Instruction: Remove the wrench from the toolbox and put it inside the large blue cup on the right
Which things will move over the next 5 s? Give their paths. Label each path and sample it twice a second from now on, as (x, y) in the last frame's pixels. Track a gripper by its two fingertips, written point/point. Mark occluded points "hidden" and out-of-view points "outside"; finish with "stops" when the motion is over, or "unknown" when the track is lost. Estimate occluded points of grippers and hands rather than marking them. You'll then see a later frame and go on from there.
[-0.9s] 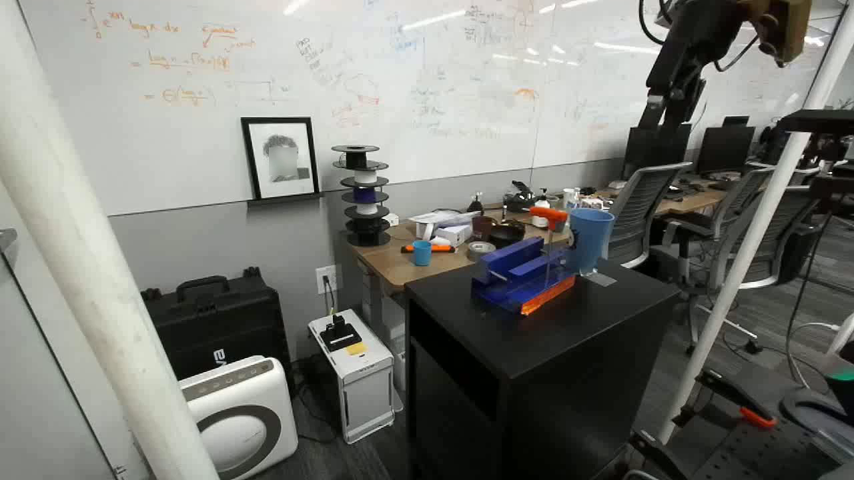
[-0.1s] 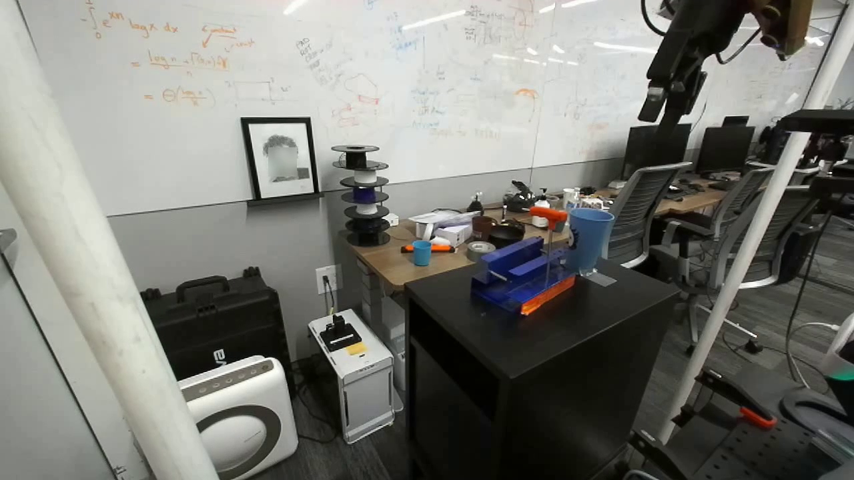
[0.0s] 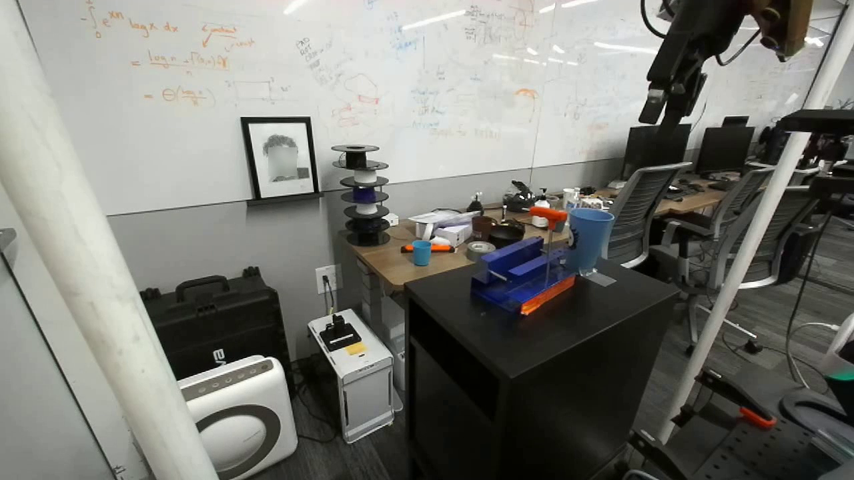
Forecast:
orange T-handle wrench: (550, 236) (550, 236) (550, 236) (550, 236) (550, 236) (550, 236) (553, 235) (555, 231) (554, 208) (552, 168) (572, 150)
gripper: (659, 142)/(644, 126) (636, 157)/(618, 152) (585, 172)/(564, 174) (554, 186)/(532, 190) (558, 206)/(535, 212) (564, 211)/(549, 217) (562, 217)/(557, 220) (564, 214)/(559, 217) (565, 191)/(560, 193) (564, 152)/(559, 153) (588, 132)/(582, 134)

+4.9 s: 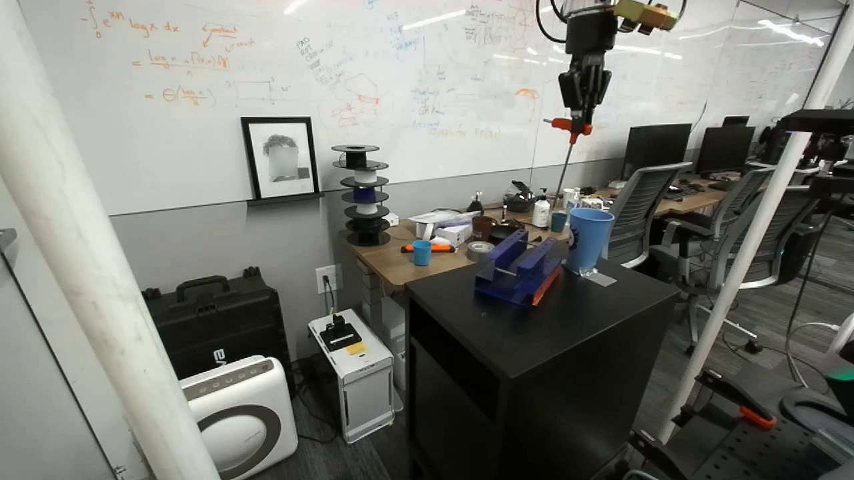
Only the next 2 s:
orange T-handle wrench: (567, 149) (599, 153) (602, 169) (587, 196) (575, 220)
gripper: (582, 133)/(577, 134) (616, 135)/(610, 137) (616, 152)/(610, 154) (608, 181)/(600, 183) (620, 166)/(596, 172)

